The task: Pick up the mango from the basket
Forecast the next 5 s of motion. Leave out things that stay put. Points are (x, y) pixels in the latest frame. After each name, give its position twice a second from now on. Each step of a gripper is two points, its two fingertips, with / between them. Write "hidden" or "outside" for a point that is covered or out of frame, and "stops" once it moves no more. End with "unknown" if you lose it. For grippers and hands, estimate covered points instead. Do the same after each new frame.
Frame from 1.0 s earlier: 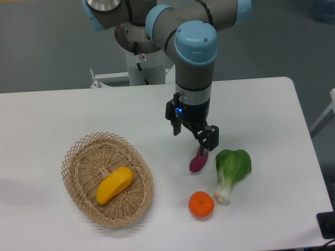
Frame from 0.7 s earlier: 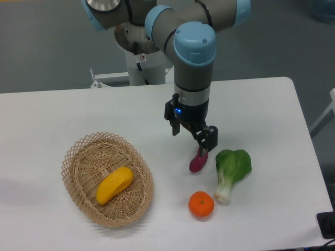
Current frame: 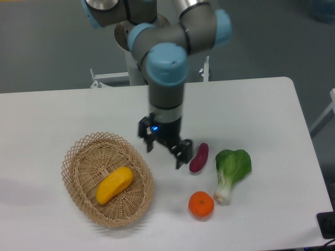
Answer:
yellow mango: (114, 185) (114, 185) (114, 185) (114, 185) (114, 185) (115, 188) (119, 187) (145, 177) (194, 157) (218, 144) (219, 144)
gripper: (179, 165)/(153, 149) (142, 178)/(116, 164) (130, 181)/(108, 166) (130, 185)/(108, 170) (130, 185)/(109, 170) (127, 184)/(113, 174) (126, 184)/(113, 174) (152, 174)/(138, 165) (207, 154)/(192, 143) (234, 141)/(219, 130) (234, 141)/(219, 130)

